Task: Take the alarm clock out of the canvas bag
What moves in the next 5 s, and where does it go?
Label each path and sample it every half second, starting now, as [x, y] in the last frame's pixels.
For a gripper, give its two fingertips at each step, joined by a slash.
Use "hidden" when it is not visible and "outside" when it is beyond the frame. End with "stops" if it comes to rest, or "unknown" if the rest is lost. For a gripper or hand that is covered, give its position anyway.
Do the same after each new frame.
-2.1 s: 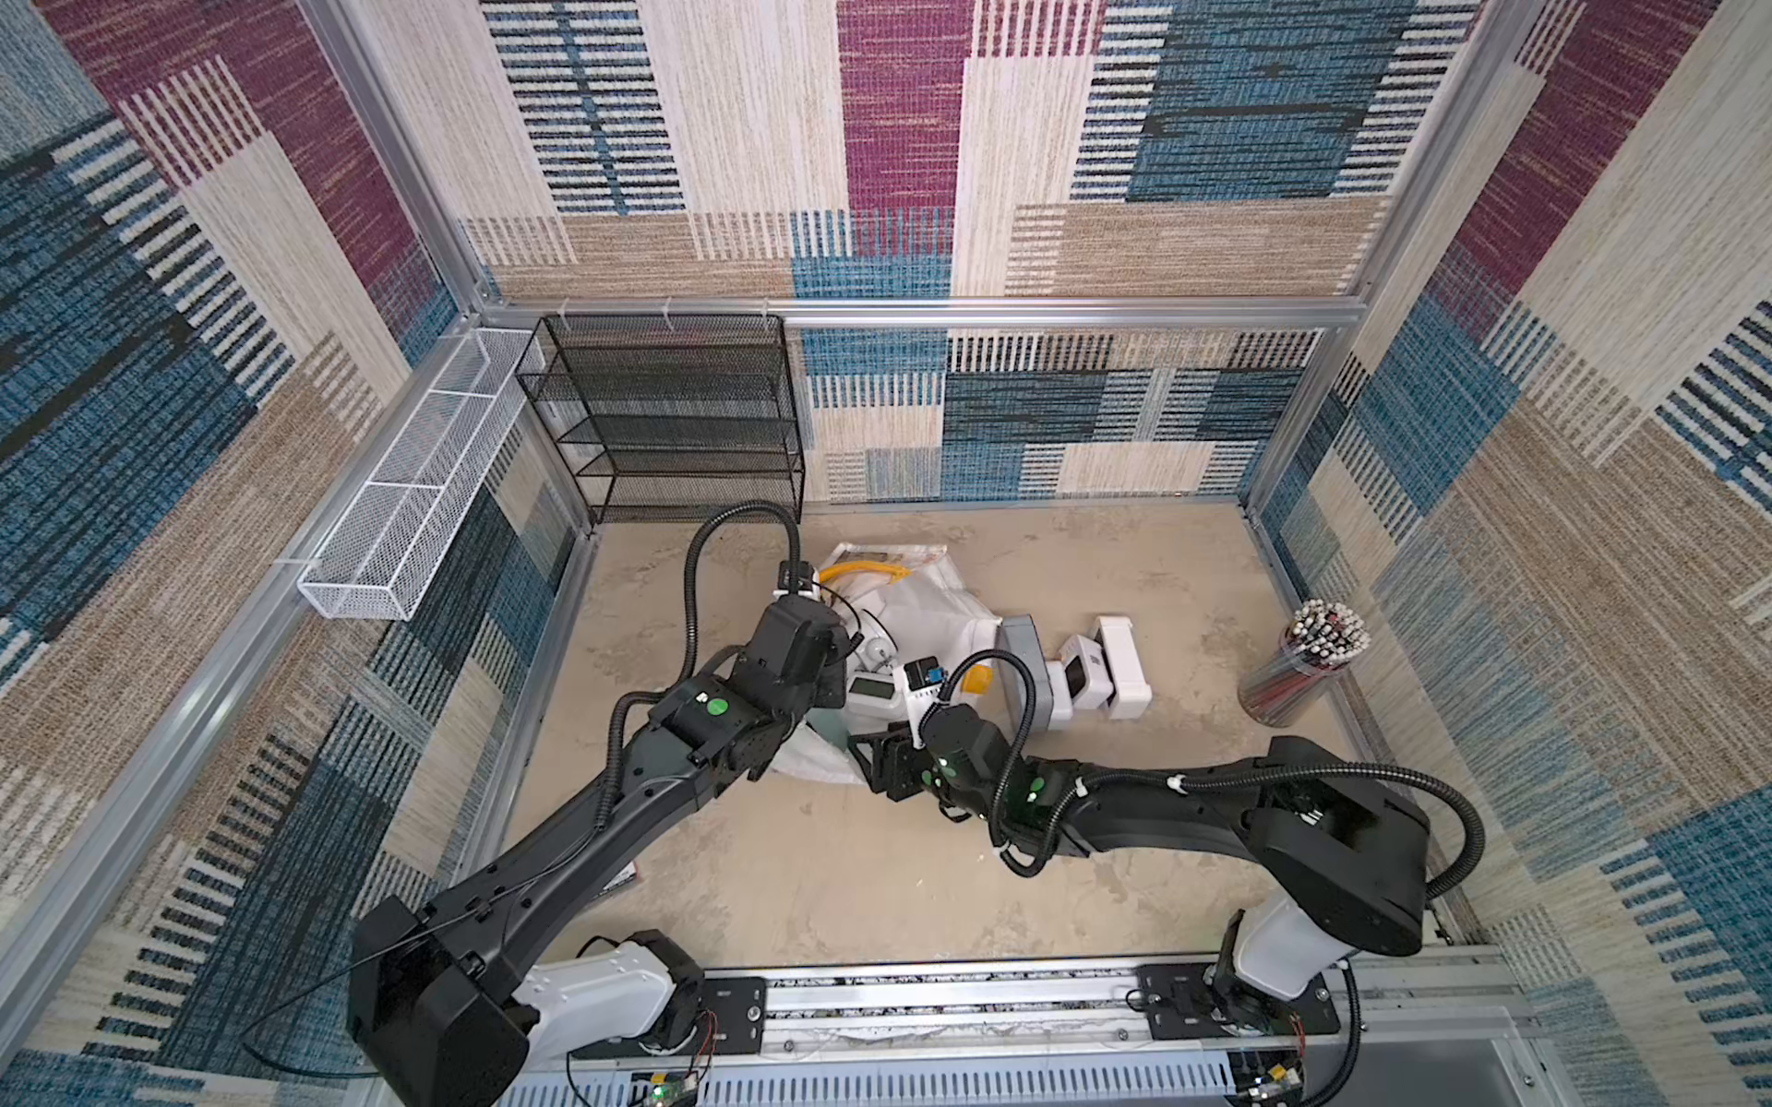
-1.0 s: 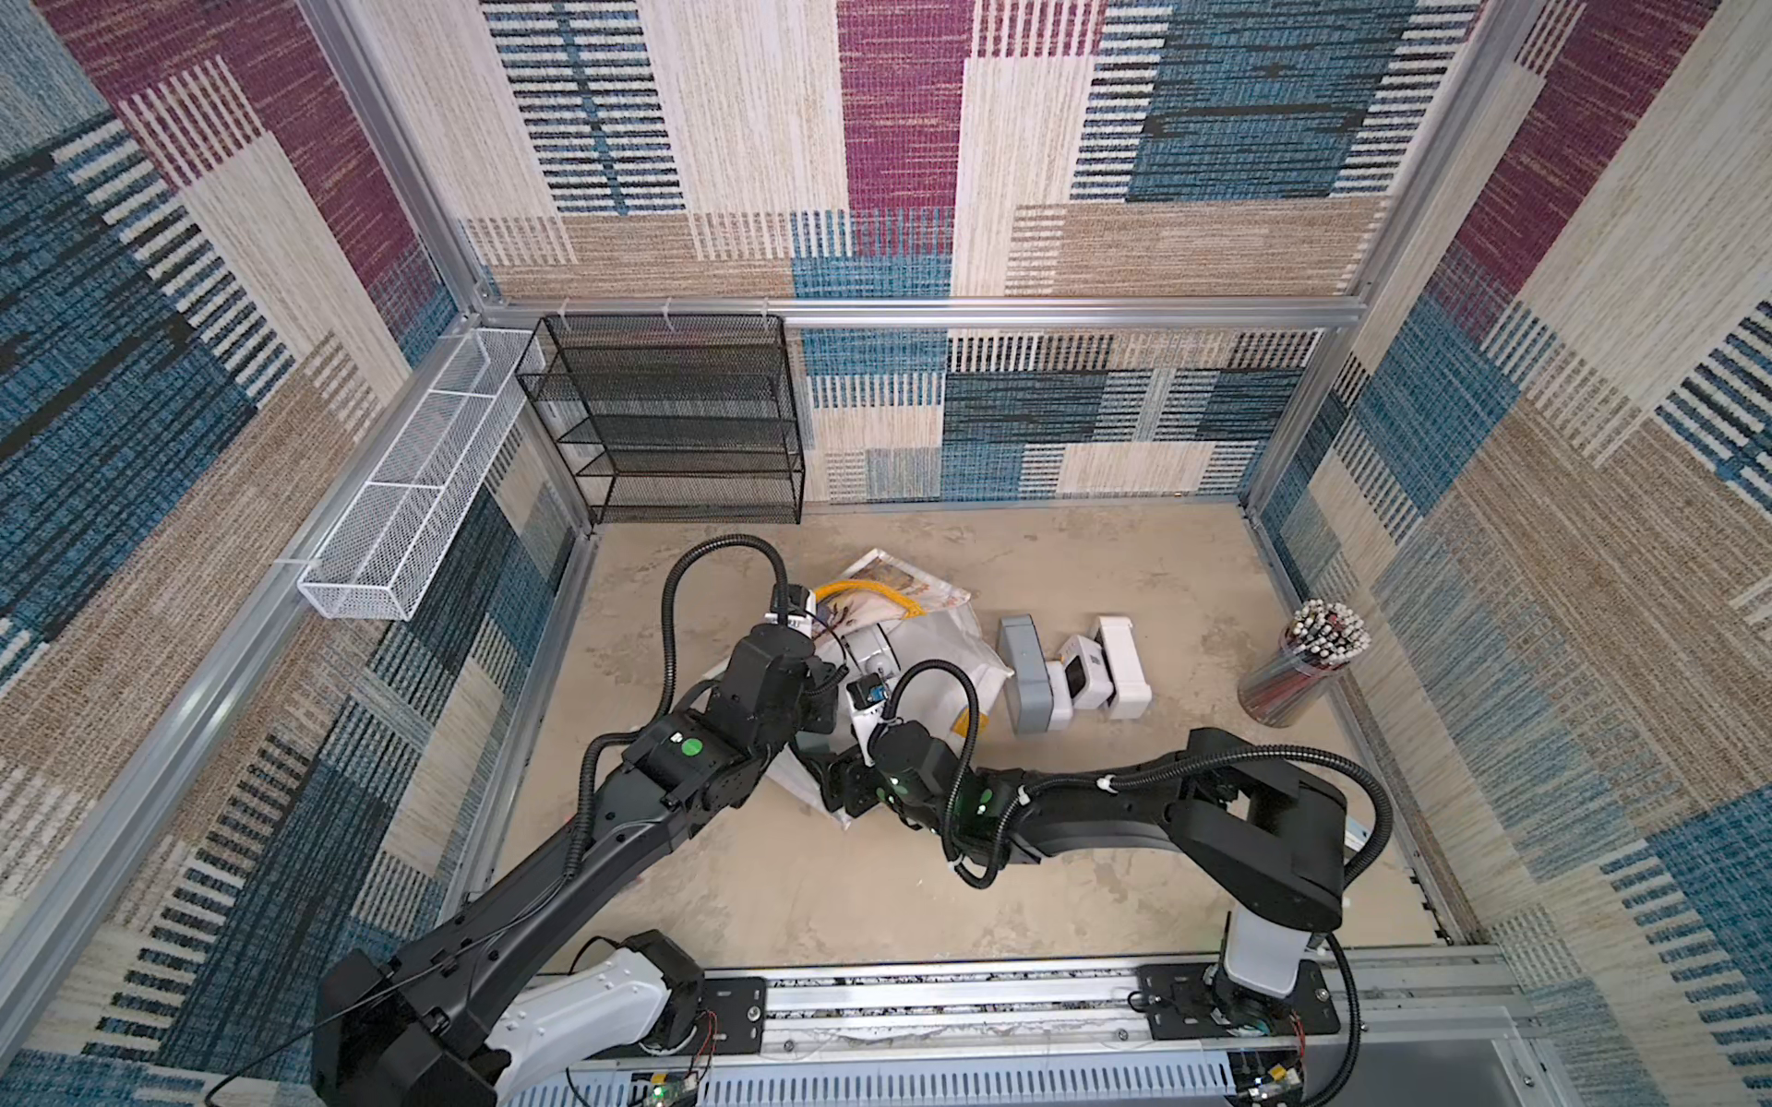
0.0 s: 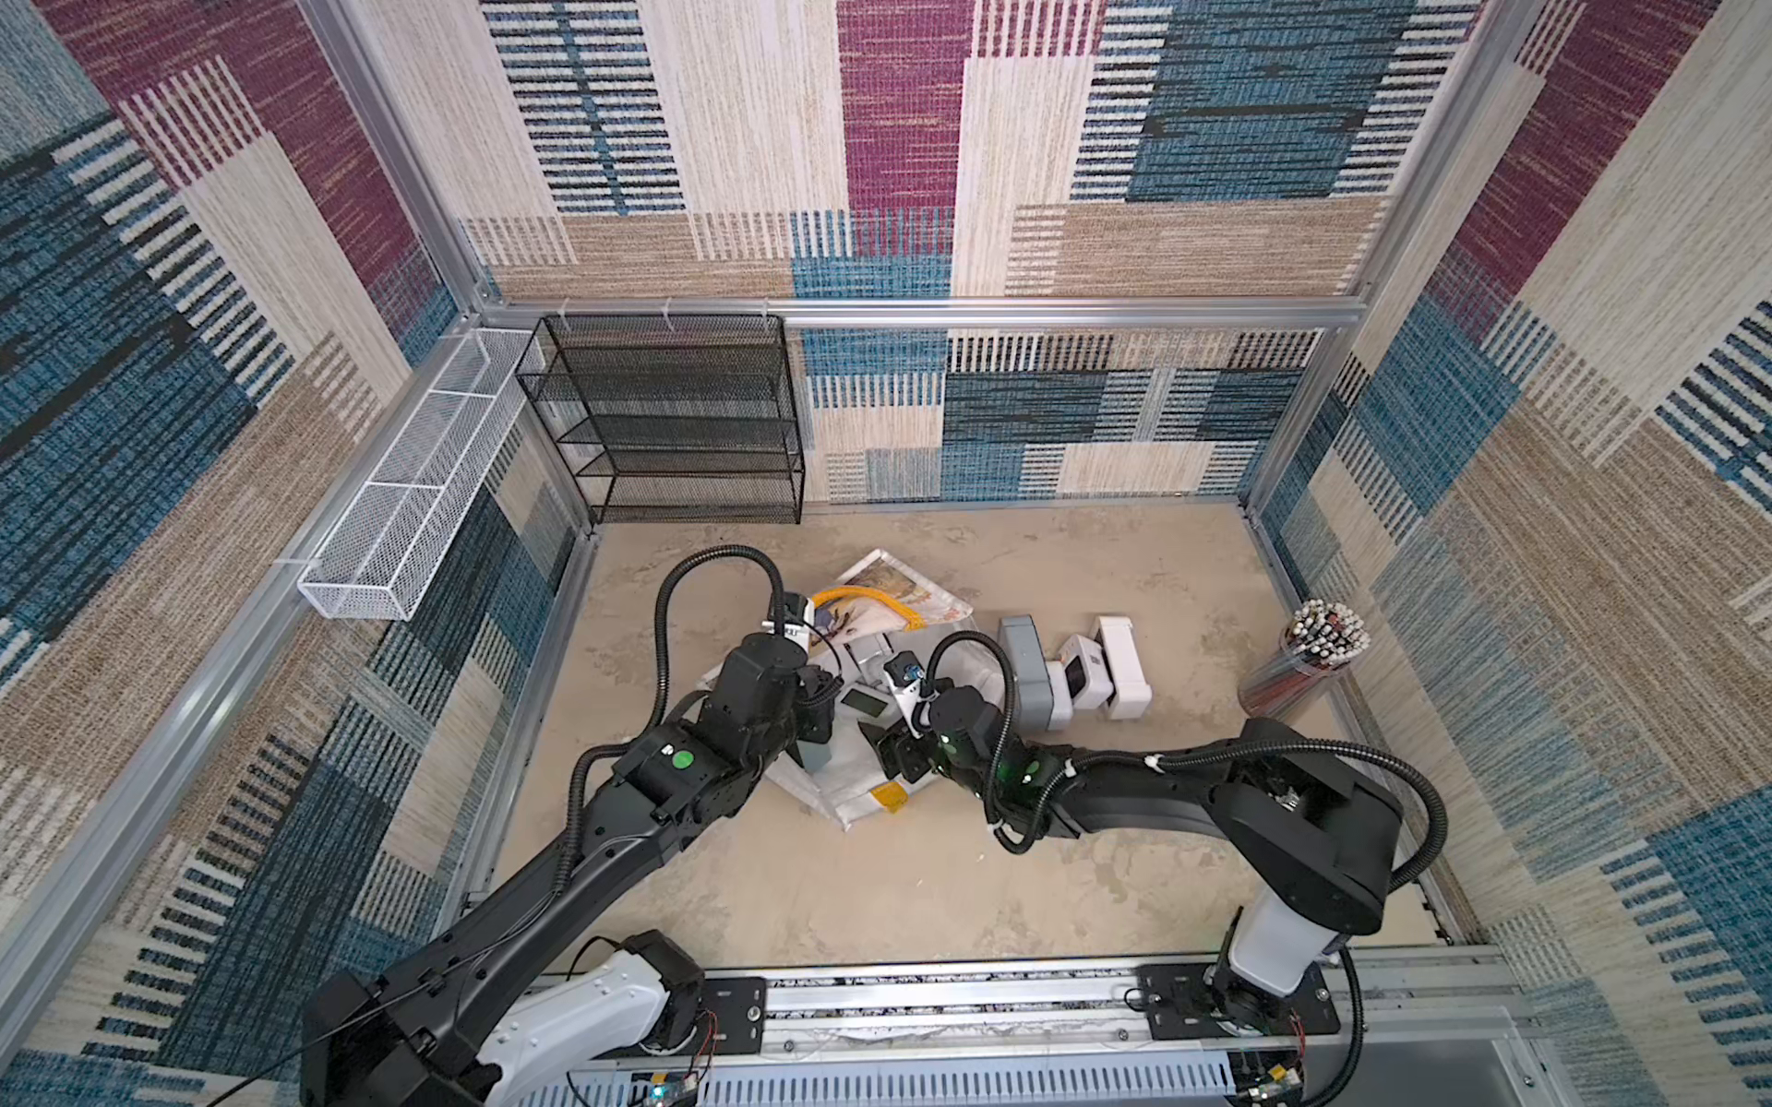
robot's right gripper: [861, 726]/[907, 689] [851, 731]/[889, 690] [846, 732]/[877, 695] [850, 736]/[881, 696] [854, 731]/[889, 688] [857, 732]/[889, 692] [852, 737]/[875, 704] [846, 746]/[875, 703] [845, 749]/[871, 712] [850, 741]/[875, 712] [867, 735]/[893, 705]

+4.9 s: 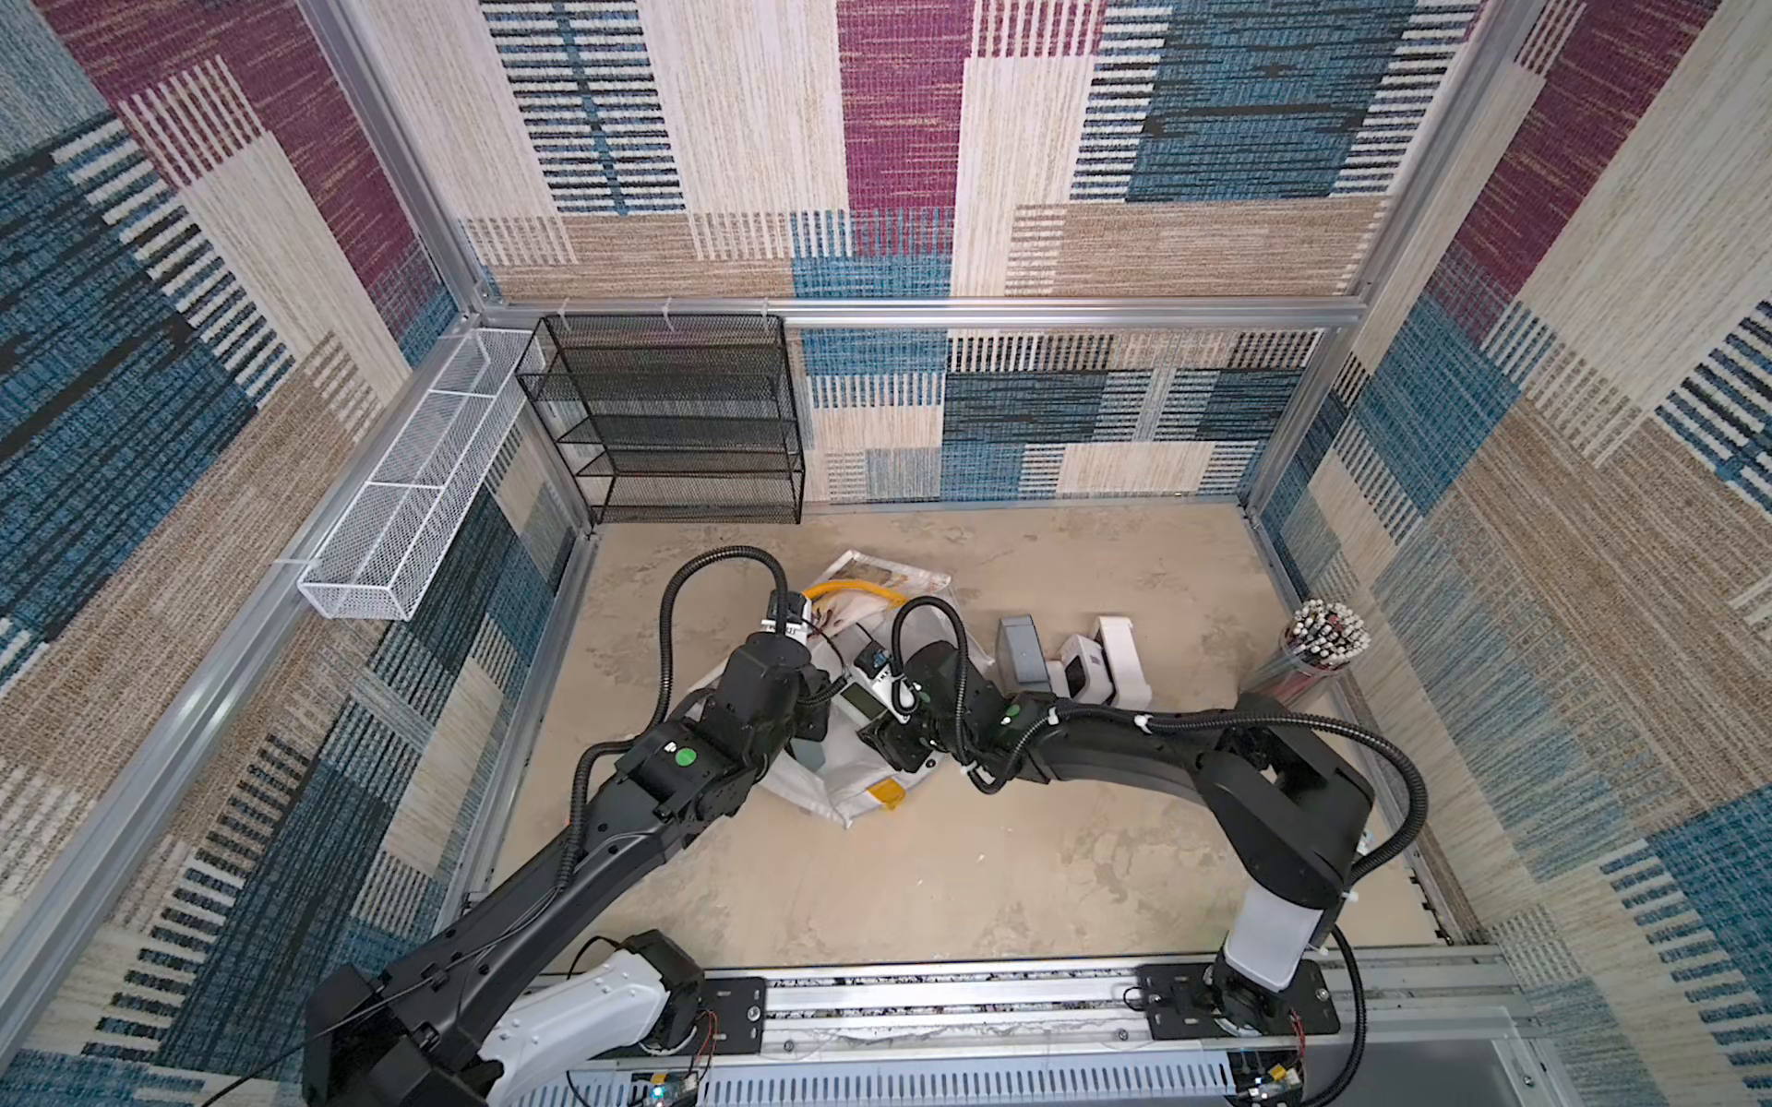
white canvas bag with yellow handles: [861, 681] [859, 681] [855, 682] [846, 685] [826, 689] [801, 696] stops
small white digital clock: [864, 703] [895, 703] [939, 705] [978, 707] [991, 714] [986, 718] [979, 715] stops
teal rectangular clock: [795, 733] [792, 731] hidden hidden hidden hidden hidden hidden hidden [742, 753] [748, 751]
white round twin-bell alarm clock: [858, 650] [858, 653] [858, 656] [855, 662] [834, 670] [807, 676] [800, 678] stops
robot's left gripper: [802, 667]/[807, 668] [800, 666]/[804, 667] [793, 668]/[798, 668] [772, 683]/[777, 683] [745, 696]/[749, 696] [714, 709]/[719, 709] [711, 711]/[716, 711] [711, 711]/[716, 710] [715, 710]/[720, 710] [723, 702]/[728, 702] [739, 688]/[744, 688]
robot's right gripper: [861, 735]/[886, 706] [890, 740]/[918, 710] [931, 747]/[963, 721] [968, 743]/[1004, 722] [982, 746]/[1020, 730] [969, 749]/[1006, 734] [964, 744]/[1001, 731] [964, 727]/[1001, 717] [956, 715]/[1009, 702] [889, 732]/[932, 714] [809, 756]/[849, 737]

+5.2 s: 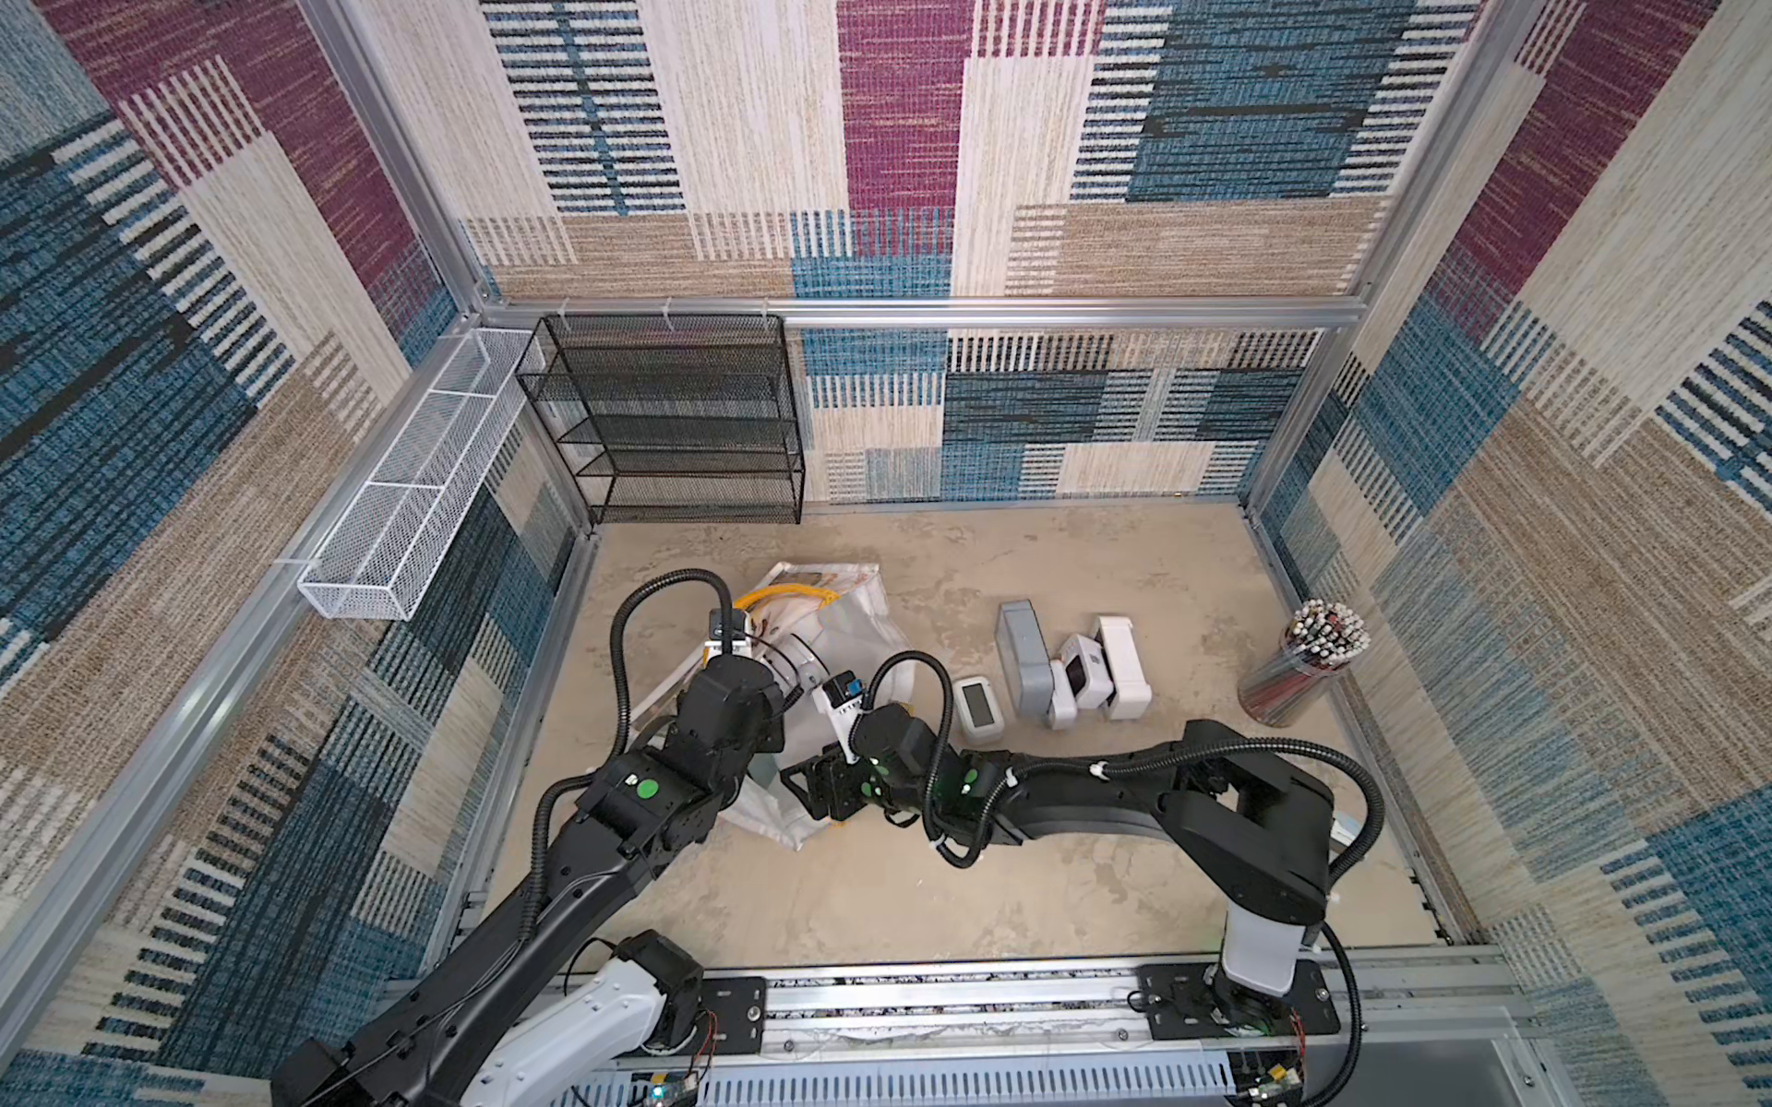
white canvas bag with yellow handles: [797, 695] [804, 690] [814, 690] [823, 695] stops
teal rectangular clock: [753, 750] [767, 748] [772, 747] [772, 747] [772, 744] [773, 741] [779, 739] [787, 736] [802, 736] [827, 732] [851, 723]
white round twin-bell alarm clock: [792, 664] [799, 667] [825, 665] [845, 667] stops
robot's left gripper: [747, 681]/[752, 681] [769, 668]/[774, 668] [791, 656]/[796, 658] [787, 658]/[791, 659] [785, 659]/[789, 660] [783, 661]/[788, 662] [781, 662]/[785, 662] [766, 664]/[771, 664] [764, 665]/[769, 665] [757, 668]/[761, 668] [750, 671]/[755, 671]
robot's right gripper: [782, 776]/[822, 754] [750, 798]/[790, 771] [750, 781]/[801, 751] [752, 775]/[805, 736] [748, 771]/[791, 730] [760, 765]/[785, 738] [772, 769]/[793, 745] [783, 769]/[803, 743] [804, 776]/[824, 749] [834, 779]/[854, 752] [873, 779]/[894, 751]

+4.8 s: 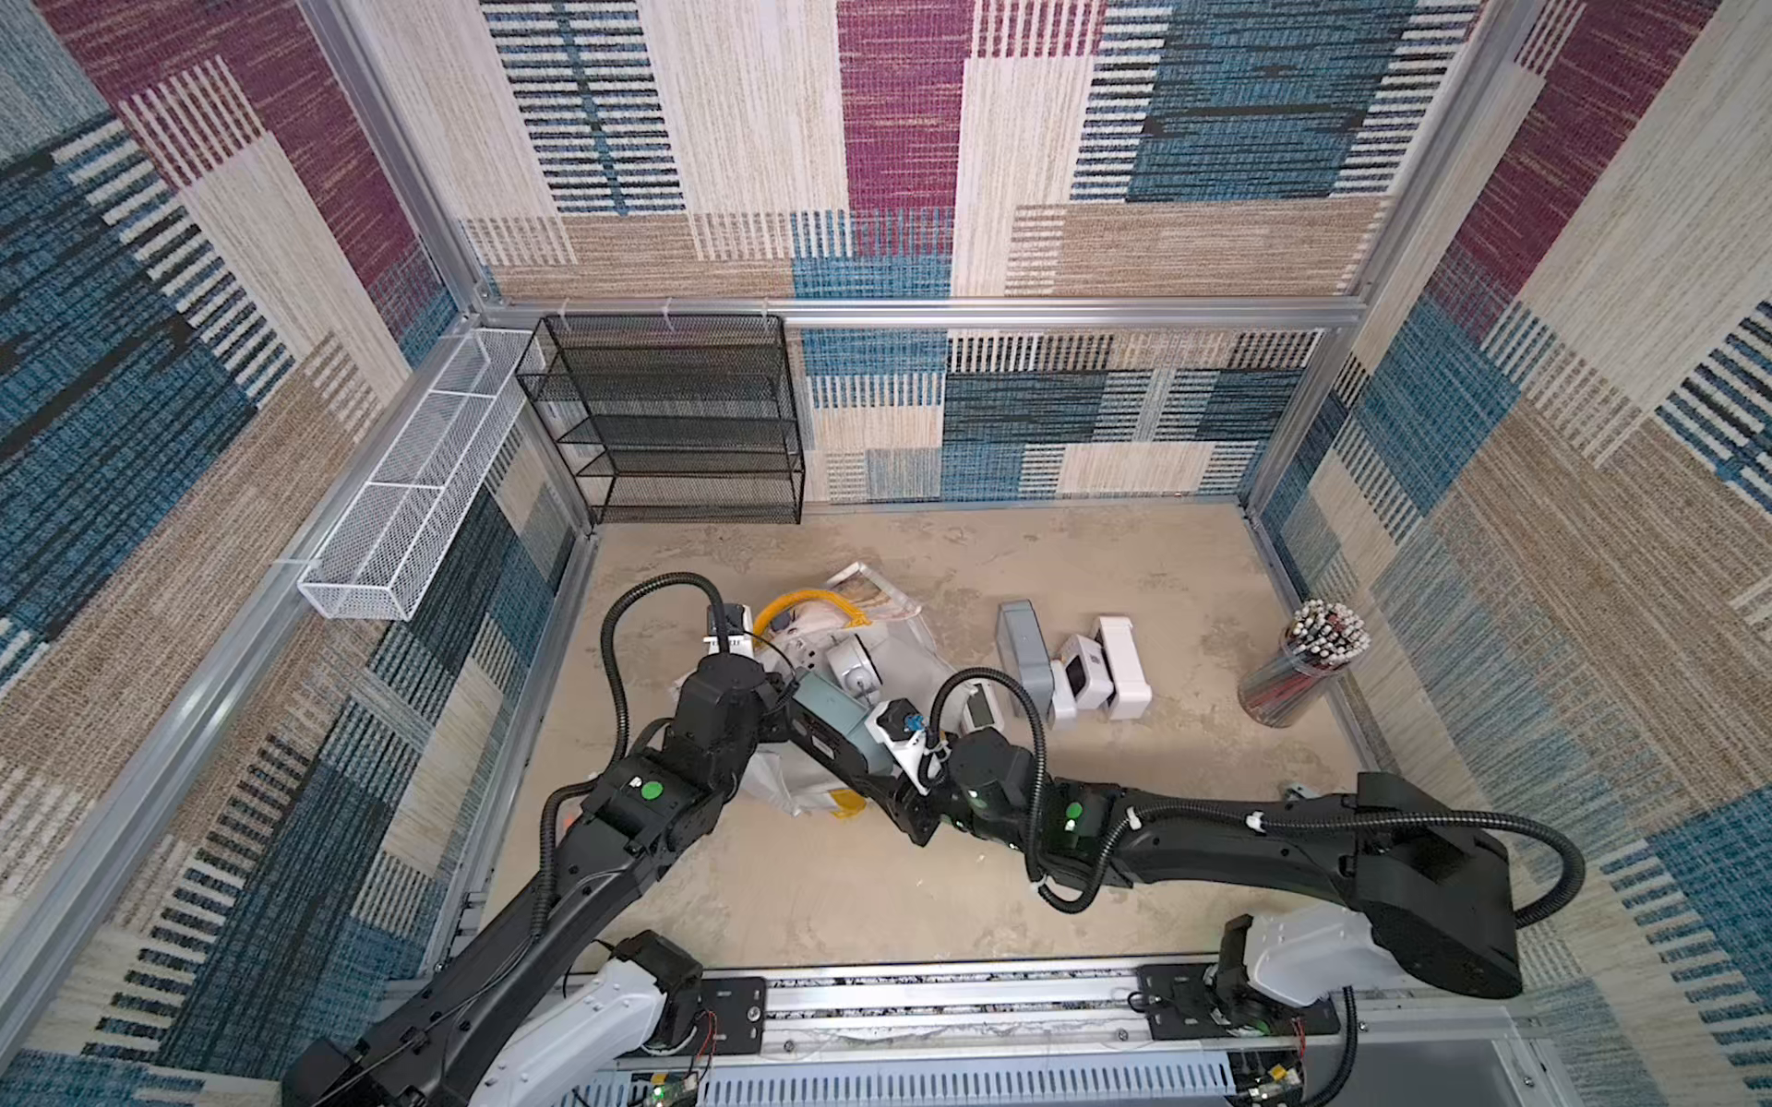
white canvas bag with yellow handles: [836, 689] [831, 689] [803, 689] [772, 690] [750, 695] stops
teal rectangular clock: [839, 728] [866, 718] [891, 706] [917, 692] [941, 674] [942, 666] [943, 659] [936, 663] stops
white round twin-bell alarm clock: [850, 667] [840, 667] [818, 670] [794, 673] [769, 678] stops
robot's left gripper: [755, 669]/[760, 669] [745, 674]/[750, 674] [718, 684]/[723, 683] [682, 700]/[687, 699] [657, 713]/[662, 712] stops
robot's right gripper: [856, 778]/[876, 751] [892, 780]/[913, 751] [921, 772]/[943, 744] [937, 755]/[962, 731] [956, 732]/[982, 713] [948, 715]/[976, 701] [945, 705]/[972, 694] [934, 702]/[962, 694] stops

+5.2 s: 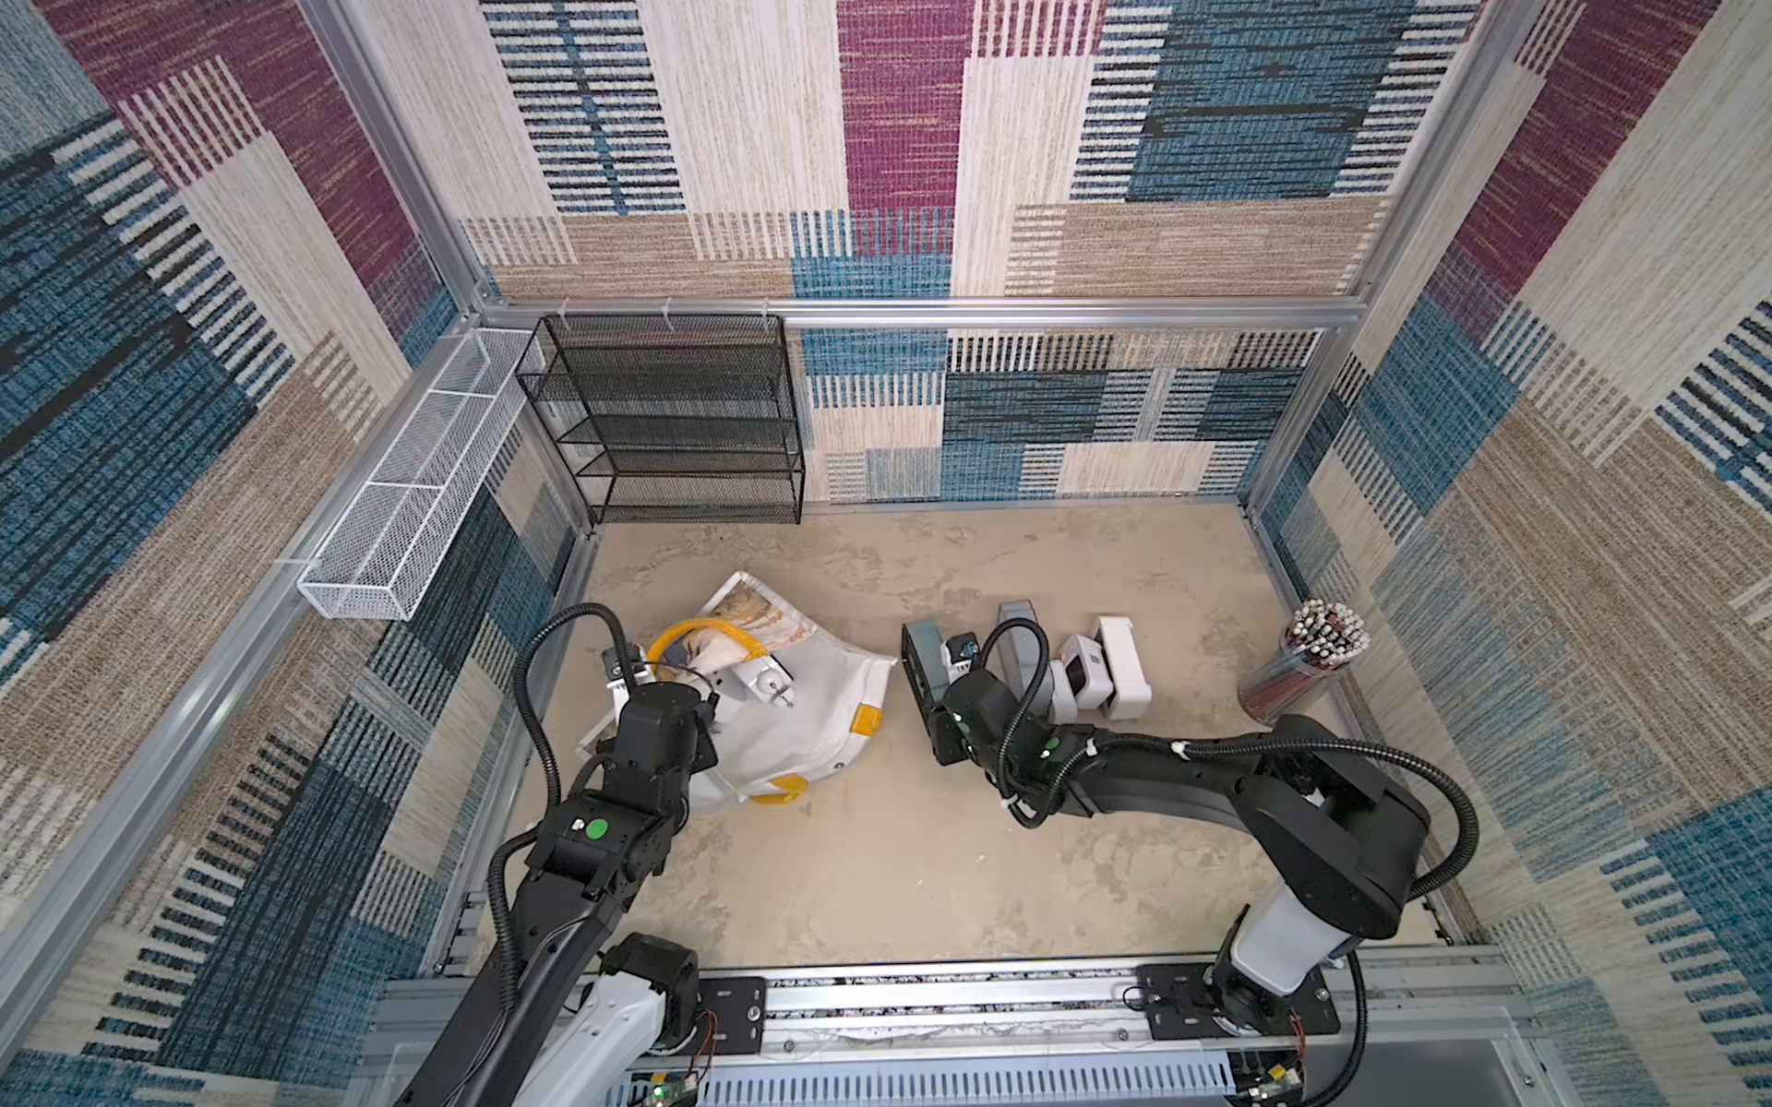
robot's right gripper: [927, 710]/[959, 701] [924, 711]/[967, 700] [921, 708]/[976, 695] [919, 690]/[975, 677] [849, 721]/[898, 691] [814, 729]/[850, 697] [797, 734]/[827, 705] [788, 727]/[815, 700] [786, 711]/[807, 690] [782, 700]/[796, 687] [790, 697]/[794, 694]

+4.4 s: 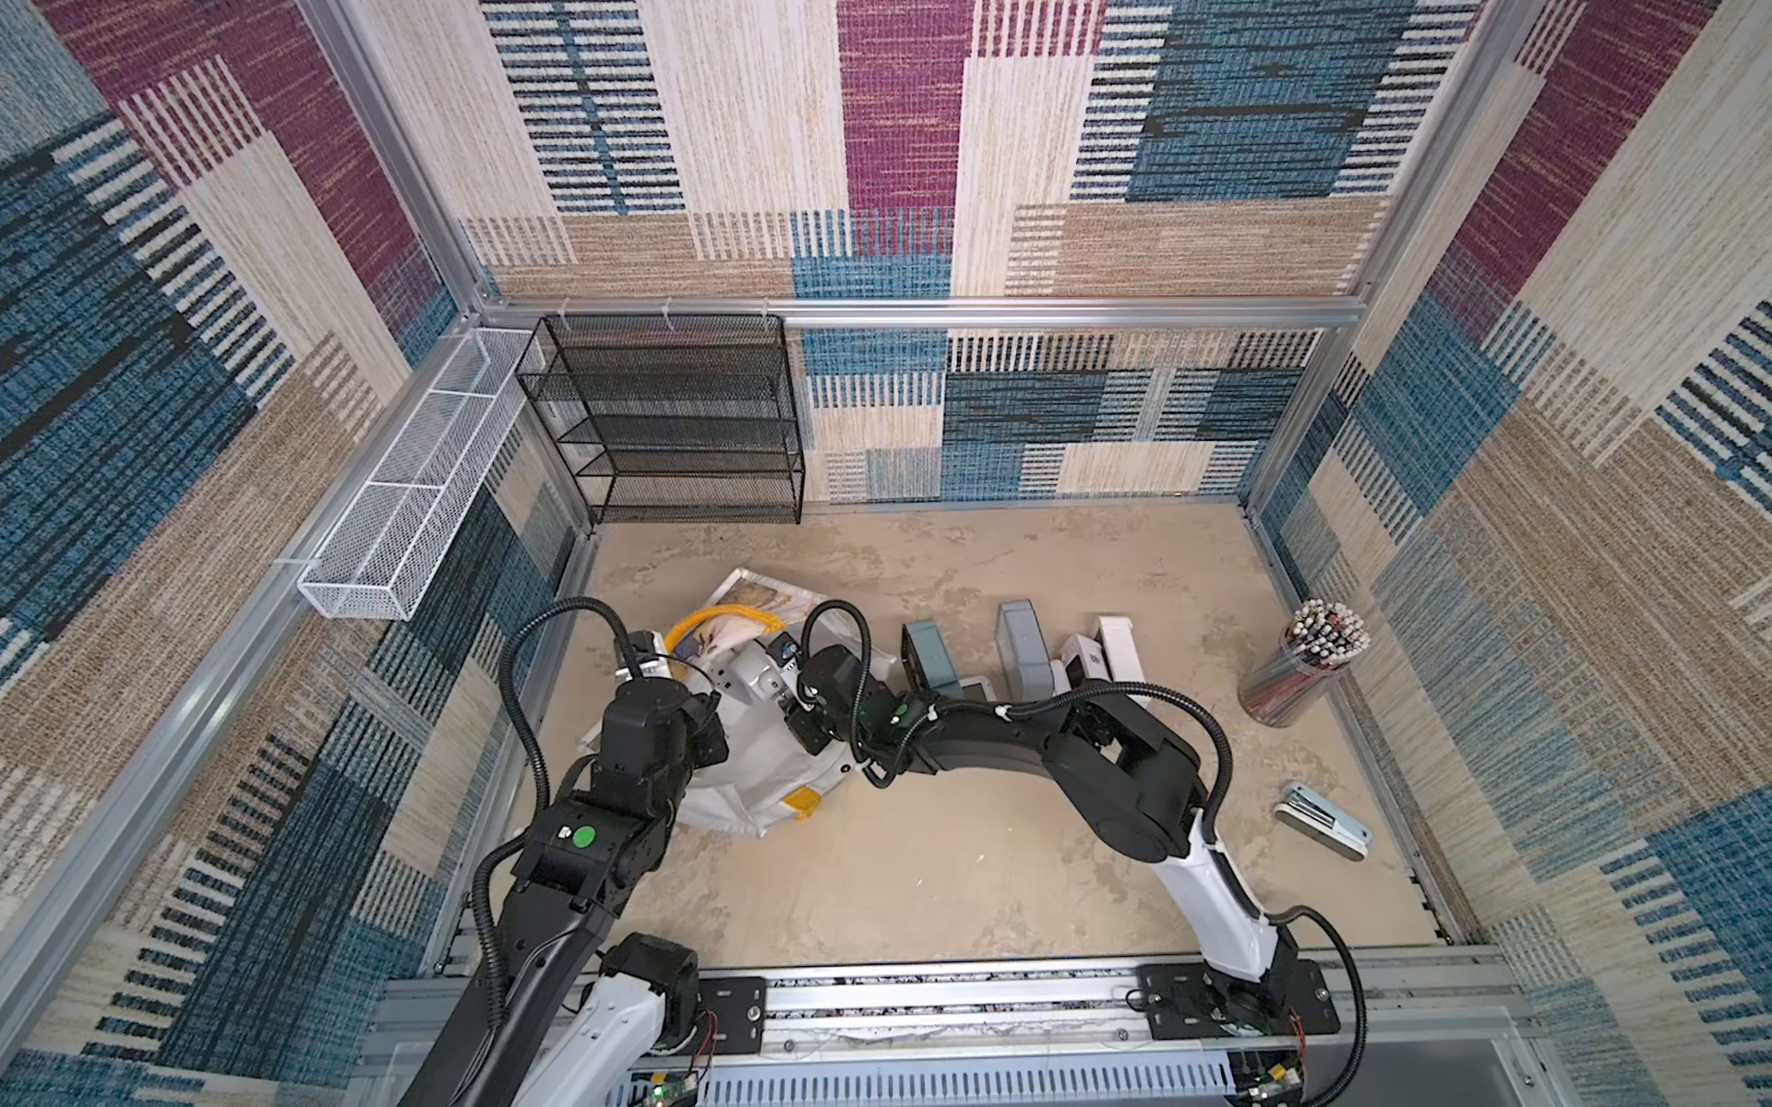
white round twin-bell alarm clock: [753, 670] [759, 671] [766, 672] [789, 684] [817, 697] [844, 711] [877, 734] [909, 751] [925, 767] stops
robot's right gripper: [783, 703]/[800, 687] [788, 697]/[793, 692] [797, 698]/[799, 697] [818, 709]/[820, 707] [844, 723]/[845, 721] [875, 739]/[876, 737] [910, 760]/[911, 759] [941, 781]/[942, 779] [954, 791]/[956, 790] [965, 793]/[966, 791] [962, 798]/[975, 786]

